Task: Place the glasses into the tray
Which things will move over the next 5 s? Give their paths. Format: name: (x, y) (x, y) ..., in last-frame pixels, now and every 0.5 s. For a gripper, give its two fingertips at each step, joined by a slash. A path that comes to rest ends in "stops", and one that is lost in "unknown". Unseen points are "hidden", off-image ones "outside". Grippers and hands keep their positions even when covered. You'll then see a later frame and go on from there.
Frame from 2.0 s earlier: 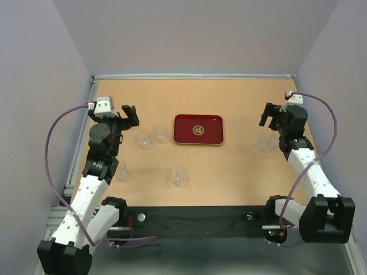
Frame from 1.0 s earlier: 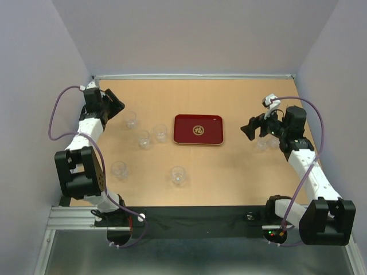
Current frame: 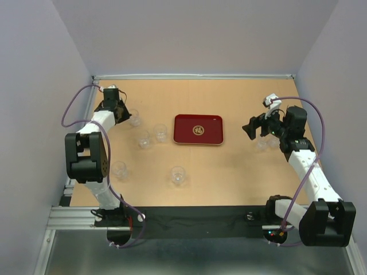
clear glass: (134, 117) (160, 108) (176, 110) (181, 115) (182, 119) stops
robot's left gripper: (127, 117)/(127, 117) (151, 99)/(151, 99) (170, 108)/(170, 108) (175, 112)/(175, 112) (174, 114)/(179, 114) (166, 102)/(180, 103) (129, 109)/(150, 110) (123, 113)/(145, 114) stops
robot's right gripper: (243, 126)/(259, 116) (243, 126)/(259, 116) (244, 126)/(259, 115) (244, 126)/(260, 115) (244, 125)/(260, 115) (245, 125)/(262, 115) (254, 129)/(270, 123) (266, 128)/(279, 125) (281, 135)/(287, 135) (283, 138)/(287, 139) (286, 133)/(287, 133)

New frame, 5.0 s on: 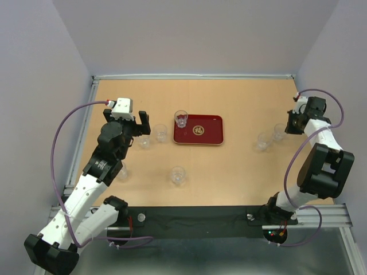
clear glass: (279, 132) (264, 118) (226, 118) (198, 118) (196, 116) stops
robot's left gripper: (125, 113)/(147, 115) (126, 113)/(148, 115) (126, 113)/(147, 115) (126, 113)/(148, 115) (126, 113)/(148, 115) (126, 113)/(148, 115) (126, 113)/(148, 115) (133, 115)/(152, 117) (131, 125)/(141, 123) (133, 140)/(139, 138) (135, 140)/(137, 139)
robot's right gripper: (287, 131)/(287, 131) (267, 113)/(267, 113) (216, 116)/(216, 116) (202, 112)/(202, 112) (199, 112)/(200, 111) (193, 113)/(198, 108) (197, 106)/(206, 96) (222, 124)/(232, 113) (237, 130)/(247, 123) (238, 126)/(249, 118) (238, 126)/(249, 118)

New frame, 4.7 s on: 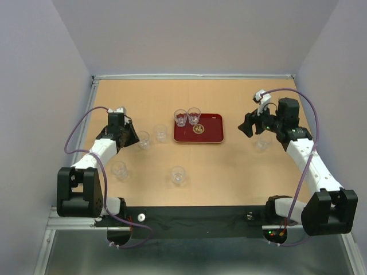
clear glass: (143, 139) (144, 140) (139, 131) (149, 124) (161, 121) (174, 123) (178, 123) (179, 126) stops
robot's left gripper: (134, 140)/(138, 139) (136, 140)/(137, 139) (130, 131)/(131, 130) (135, 119)/(135, 119) (159, 118)/(159, 118) (170, 121)/(171, 121) (172, 120)/(173, 121) (174, 124)/(175, 124) (175, 124)/(175, 124) (175, 122)/(176, 123) (172, 121)/(179, 122)

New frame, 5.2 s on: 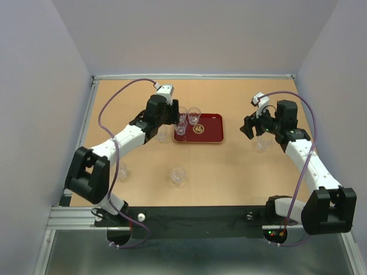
clear glass: (263, 142) (263, 142) (263, 142) (263, 143) (263, 143) (257, 133) (234, 121) (219, 118) (212, 117) (206, 116) (207, 116)
robot's left gripper: (169, 113)/(180, 115) (144, 108)/(163, 111) (136, 115)/(155, 118) (135, 115)/(155, 118) (136, 115)/(155, 118) (135, 114)/(155, 118) (133, 114)/(153, 117) stops
robot's right gripper: (240, 128)/(251, 119) (254, 126)/(266, 120) (269, 129)/(281, 126) (267, 138)/(273, 136) (268, 140)/(268, 140) (262, 129)/(263, 129) (237, 115)/(237, 115) (217, 114)/(217, 114) (212, 111)/(212, 111) (208, 113)/(211, 110) (210, 106)/(214, 103)

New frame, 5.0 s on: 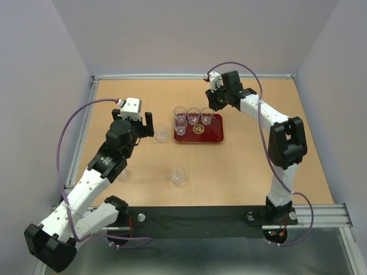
clear glass: (161, 133) (161, 133) (161, 133) (161, 133) (160, 133) (162, 133) (176, 132) (194, 125) (211, 128) (211, 127) (202, 126)
robot's left gripper: (131, 116)/(151, 118) (133, 117)/(154, 120) (137, 123)/(153, 122) (146, 134)/(155, 131) (151, 131)/(155, 130) (150, 132)/(150, 132) (161, 128)/(161, 128) (190, 119)/(190, 119) (208, 123)/(208, 123) (206, 121)/(206, 121) (196, 122)/(196, 122)
robot's right gripper: (209, 107)/(213, 104) (231, 121)/(237, 115) (249, 125)/(256, 121) stops

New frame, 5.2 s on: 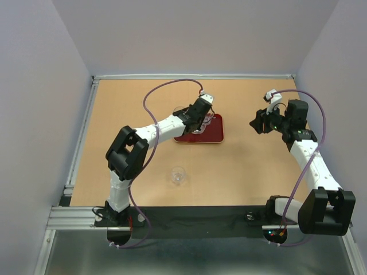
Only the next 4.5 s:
clear glass: (178, 175) (178, 175) (178, 175) (178, 175) (178, 175) (180, 175) (184, 167) (200, 141) (209, 127) (209, 126)
robot's left gripper: (194, 122)/(194, 122) (188, 119)/(194, 121) (184, 109)/(197, 114) (134, 115)/(157, 117) (107, 127)/(131, 124) (99, 129)/(122, 124) stops
robot's right gripper: (250, 122)/(257, 118) (250, 122)/(257, 118) (248, 126)/(255, 121) (222, 146)/(226, 136) (177, 163)/(179, 150) (178, 173)/(179, 162) (182, 164)/(182, 163) (204, 134)/(204, 133) (215, 118)/(216, 118) (214, 123)/(214, 123)

